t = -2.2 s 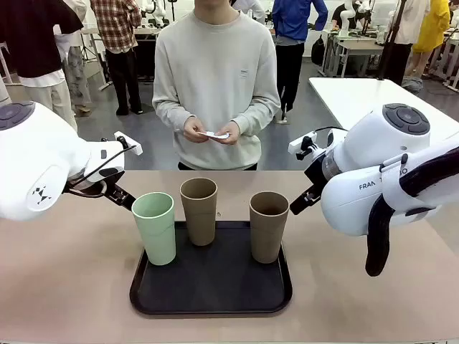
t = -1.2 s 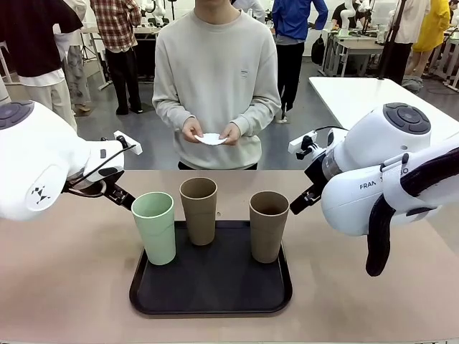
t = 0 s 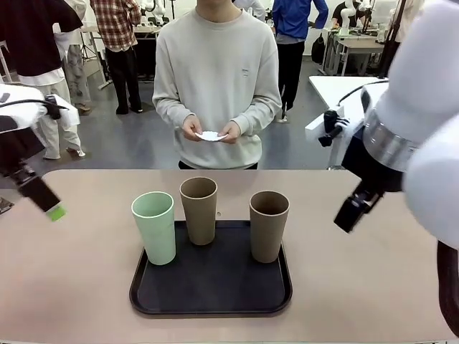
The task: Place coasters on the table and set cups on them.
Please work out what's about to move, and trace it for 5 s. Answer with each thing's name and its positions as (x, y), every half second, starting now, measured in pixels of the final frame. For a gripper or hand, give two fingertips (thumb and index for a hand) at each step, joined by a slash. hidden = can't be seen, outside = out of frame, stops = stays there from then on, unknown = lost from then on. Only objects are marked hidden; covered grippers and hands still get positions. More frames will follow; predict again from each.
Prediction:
white paper coaster: (209, 135) (208, 136) (208, 136) (208, 135) (206, 135) (204, 134) (204, 140) (212, 167) (221, 187) (225, 195) (225, 195)
white paper coaster: (212, 137) (210, 137) (211, 137) (211, 137) (211, 137) (212, 137) (215, 138) (226, 138) (227, 137) (220, 138) (207, 141)
white paper coaster: (212, 137) (212, 137) (212, 137) (212, 137) (212, 137) (213, 137) (216, 138) (227, 138) (229, 137) (222, 139) (210, 142)
hand on the left: (202, 133)/(202, 138) (199, 133)/(201, 139) (198, 134)/(201, 140) (198, 134)/(201, 139) (198, 132)/(199, 138) (197, 131)/(198, 137) (197, 135)/(197, 142) (201, 160)/(199, 166) (210, 179)/(205, 185) (208, 167)/(206, 173) (199, 140)/(201, 148)
hand on the right: (219, 134)/(219, 140) (218, 135)/(218, 140) (219, 134)/(218, 140) (220, 133)/(218, 140) (221, 134)/(218, 140) (221, 134)/(219, 140) (224, 134)/(221, 140) (235, 135)/(232, 140) (236, 134)/(233, 139) (228, 136)/(225, 141) (215, 140)/(212, 145)
robot's left gripper: (58, 216)/(34, 194) (57, 214)/(34, 196) (25, 159)/(27, 173) outside outside outside stops
robot's right gripper: (375, 195)/(345, 227) (378, 188)/(345, 215) (433, 150)/(420, 138) outside outside outside stops

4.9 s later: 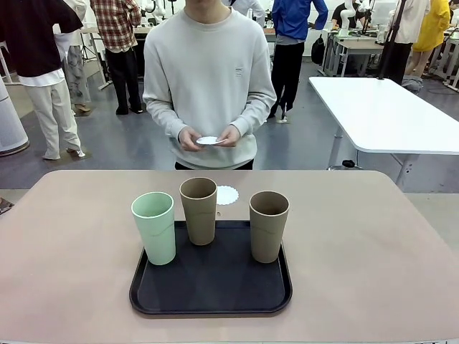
white paper coaster: (209, 140) (197, 144) (196, 144) (207, 143) (216, 142) (217, 142) (218, 141) (218, 140) (219, 139) stops
white paper coaster: (213, 141) (199, 144) (198, 144) (209, 143) (218, 143) (220, 143) (220, 142) (220, 141) (221, 140) stops
hand on the left: (201, 140)/(204, 148) (193, 142)/(189, 148) (192, 142)/(189, 148) (201, 140)/(200, 146) (209, 139)/(209, 145) (209, 139)/(209, 145) (210, 138)/(210, 144) (210, 137)/(211, 143) stops
hand on the right: (217, 140)/(214, 145) (204, 142)/(202, 147) (203, 142)/(201, 148) (214, 141)/(212, 147) (223, 141)/(221, 146) (224, 141)/(222, 146) (225, 140)/(222, 145) (225, 139)/(222, 144) (226, 139)/(223, 144) (227, 139)/(223, 143) (227, 136)/(224, 140)
robot's right gripper: outside outside outside outside outside outside outside (457, 196)/(457, 195) (385, 191)/(383, 211) (366, 179)/(363, 197) (362, 173)/(361, 195)

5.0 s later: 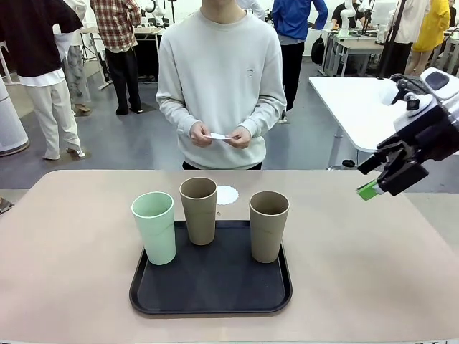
robot's right gripper: (362, 173)/(361, 195) (324, 197)/(333, 221) (328, 207)/(350, 232) (326, 208)/(349, 234) (318, 214)/(338, 241) (308, 213)/(320, 239) (293, 219)/(303, 245) (289, 222)/(298, 247) (281, 222)/(288, 247) (274, 222)/(279, 247) (267, 223)/(272, 247)

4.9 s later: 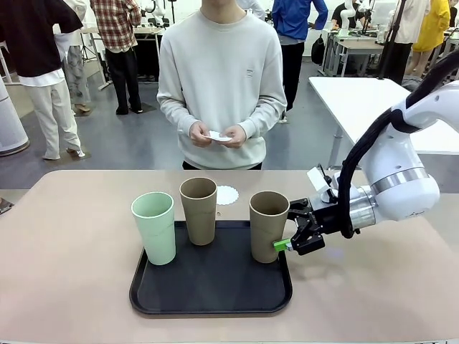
brown cup: (268, 226) (265, 229) (263, 225) (264, 190) (262, 146) (259, 142) (253, 134) (249, 130) (246, 133) (239, 148) (233, 155)
robot's right gripper: (269, 222)/(274, 247) (258, 233)/(260, 243) (258, 228)/(264, 249) (259, 183)/(263, 196) (258, 151)/(260, 161) (257, 147)/(262, 159) (248, 141)/(254, 152) (244, 131)/(244, 143) (245, 132)/(245, 144) (236, 152)/(237, 165) (231, 155)/(231, 168)

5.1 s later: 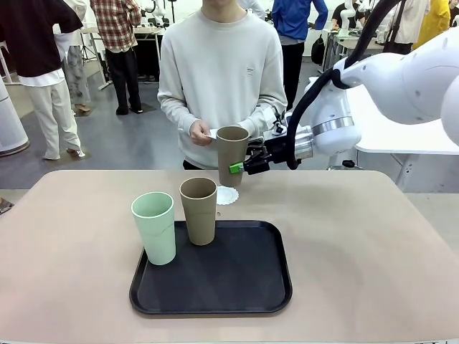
brown cup: (232, 156) (229, 160) (227, 163) (225, 167) (224, 171) stops
robot's right gripper: (230, 157)/(230, 169) (227, 161)/(226, 173) (227, 161)/(227, 173) (224, 167)/(225, 179) (223, 171)/(224, 183) (221, 173)/(222, 185) (222, 174)/(224, 187) (224, 174)/(227, 189) (229, 175)/(230, 190) (241, 172)/(241, 185) (276, 161)/(268, 171)

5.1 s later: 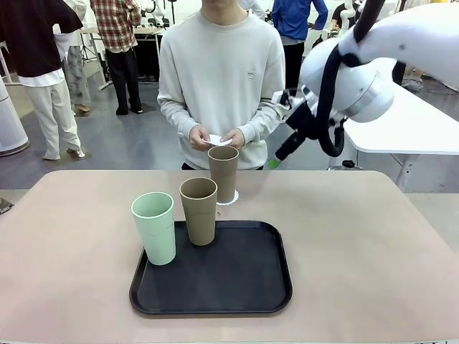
white paper coaster: (217, 140) (218, 139) (218, 138) (218, 138) (218, 139) (218, 139) (218, 139) (218, 139) (217, 138) (211, 141) (205, 145)
hand on the left: (209, 139)/(210, 145) (210, 138)/(211, 144) (210, 137)/(212, 144) (210, 137)/(211, 143) (210, 137)/(211, 144) (210, 138)/(211, 145) (210, 138)/(211, 145) (209, 138)/(210, 145) (208, 137)/(209, 144) (200, 141)/(203, 147) (193, 145)/(196, 150)
robot's right gripper: (281, 157)/(270, 167) (296, 143)/(276, 151) (296, 141)/(276, 148) (297, 140)/(276, 147) (297, 140)/(277, 147) (383, 165)/(355, 165) (411, 161)/(391, 146) outside outside stops

